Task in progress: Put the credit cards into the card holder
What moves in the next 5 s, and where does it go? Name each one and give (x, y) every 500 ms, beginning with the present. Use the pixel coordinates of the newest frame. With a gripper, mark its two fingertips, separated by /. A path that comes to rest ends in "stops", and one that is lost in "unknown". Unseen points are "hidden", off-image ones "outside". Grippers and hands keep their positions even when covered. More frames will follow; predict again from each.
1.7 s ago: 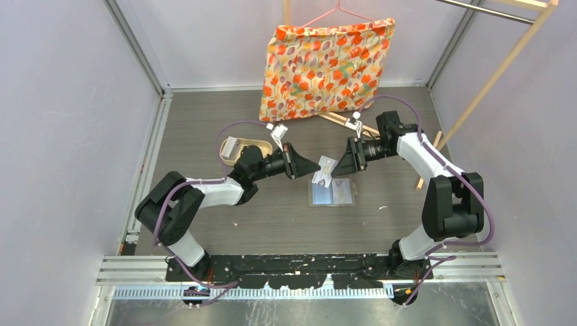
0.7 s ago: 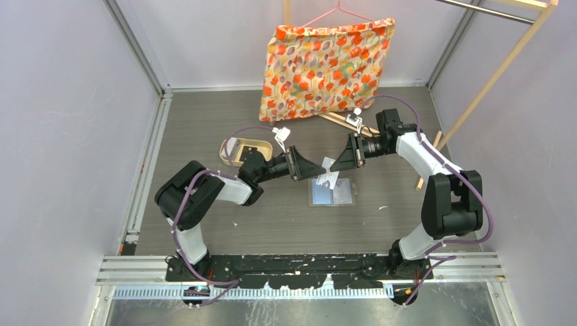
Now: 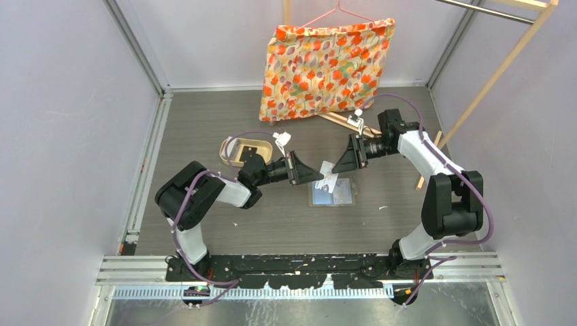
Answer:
white credit card: (326, 176) (325, 183) (324, 187) (326, 188) (327, 190) (330, 191) (332, 191) (333, 192) stops
robot's left gripper: (323, 175)/(323, 175) (318, 178)/(318, 178) (321, 188)/(321, 188) (320, 189)/(320, 189) (322, 190)/(322, 190) (323, 190)/(324, 190) (325, 190)/(326, 190) (328, 191)/(328, 190) stops
robot's right gripper: (333, 170)/(335, 170) (352, 171)/(355, 170) (348, 191)/(348, 191) (352, 194)/(353, 193) (352, 194)/(353, 194) (353, 195)/(354, 194) (352, 195)/(353, 195) (352, 195)/(353, 195) (351, 195)/(352, 195) (348, 194)/(350, 193) (347, 191)/(348, 191)

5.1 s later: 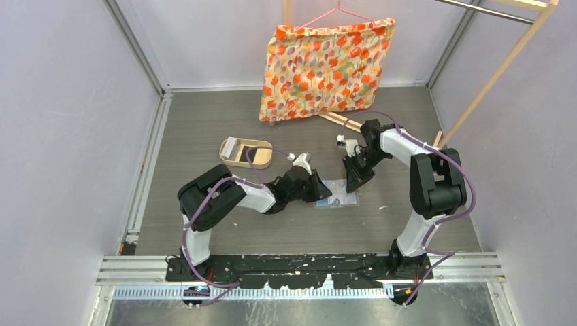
white credit card: (338, 193) (339, 192) (340, 192) (342, 192) (343, 192) (345, 192) (345, 192) (345, 192) (347, 192) stops
robot's left gripper: (328, 193)/(331, 193) (329, 194)/(332, 194) (333, 195)/(335, 195) (336, 194)/(339, 194) (338, 194)/(342, 194) (340, 194)/(344, 194) (340, 194)/(346, 194) (340, 195)/(346, 194) (342, 195)/(349, 195) stops
robot's right gripper: (348, 191)/(349, 191) (355, 190)/(356, 189) (357, 192)/(357, 192) (356, 193)/(357, 193) (356, 193)/(357, 193) (356, 194)/(356, 194) (354, 194)/(355, 194) (358, 187)/(359, 187) (358, 193)/(358, 192) (358, 193)/(359, 193) (358, 184)/(360, 184)

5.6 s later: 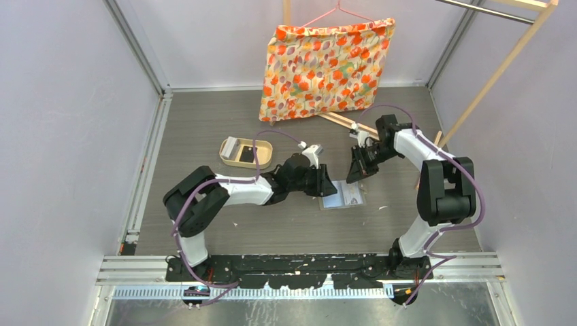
robot's left gripper: (329, 189)/(336, 190) (327, 191)/(330, 192) (331, 194)/(334, 195) (329, 192)/(332, 192) (310, 165)/(322, 173) (257, 145)/(284, 158) (233, 150)/(259, 160) (222, 124)/(246, 133) (222, 136)/(240, 143) (224, 145)/(238, 151) (221, 144)/(235, 150)
robot's right gripper: (347, 182)/(347, 182) (338, 189)/(338, 189) (342, 194)/(342, 194) (341, 195)/(341, 194) (347, 171)/(349, 168) (343, 160)/(349, 152) (345, 167)/(351, 161) (351, 168)/(357, 163) stops

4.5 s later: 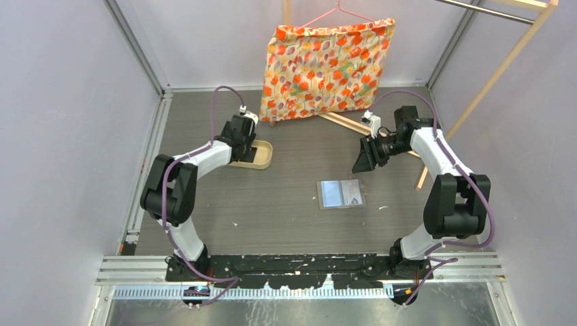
white credit card: hidden hidden hidden hidden hidden hidden hidden (293, 151) (323, 158) (331, 154) (334, 154)
robot's left gripper: (223, 145)/(238, 151) (221, 144)/(234, 150) (222, 143)/(233, 147) (225, 143)/(230, 145) (229, 145)/(231, 145) (235, 143)/(236, 144) (250, 138)/(250, 138) (291, 152)/(291, 152) (319, 157)/(319, 157) (327, 153)/(327, 153) (330, 152)/(330, 151)
robot's right gripper: (353, 171)/(358, 167) (353, 171)/(358, 167) (353, 171)/(358, 167) (353, 171)/(358, 168) (353, 171)/(358, 167) (353, 171)/(358, 168) (352, 171)/(357, 167) (348, 165)/(352, 161) (343, 156)/(345, 155) (339, 154)/(341, 155) (336, 156)/(336, 156)

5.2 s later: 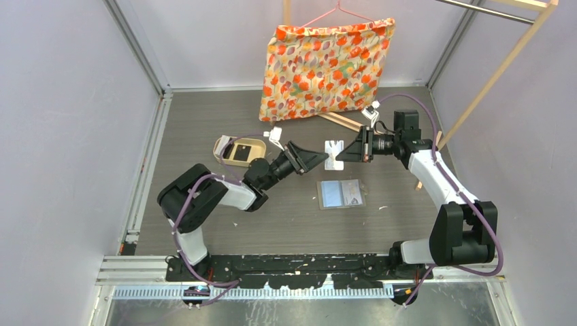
white credit card: (334, 155) (344, 173) (351, 181) (353, 187) (349, 189) (346, 191) stops
robot's left gripper: (324, 154)/(327, 153) (280, 157)/(297, 161) (286, 187)/(303, 189) (302, 195)/(317, 194) (306, 196)/(318, 194) (310, 195)/(320, 193) (314, 195)/(322, 193) (316, 196)/(322, 194) stops
robot's right gripper: (336, 158)/(336, 158) (347, 175)/(347, 175) (353, 180)/(353, 180) (357, 189)/(357, 189) (350, 193)/(350, 193) (349, 192)/(349, 192) (347, 190)/(347, 190) (346, 190)/(346, 190) stops

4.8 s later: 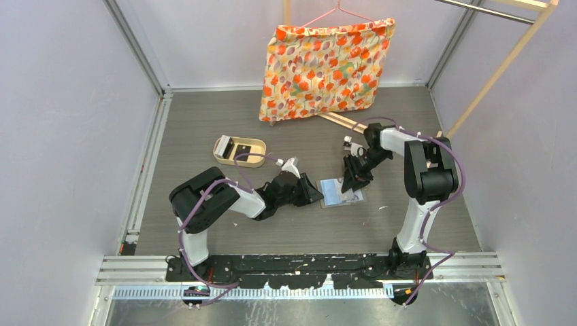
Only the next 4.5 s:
robot's right gripper: (342, 192)/(347, 192) (344, 190)/(353, 190) (343, 191)/(352, 190) (338, 190)/(346, 189) (353, 181)/(355, 180) (355, 186)/(355, 186) (350, 188)/(351, 188) (351, 182)/(353, 182) (346, 185)/(351, 186) (342, 186)/(347, 187)

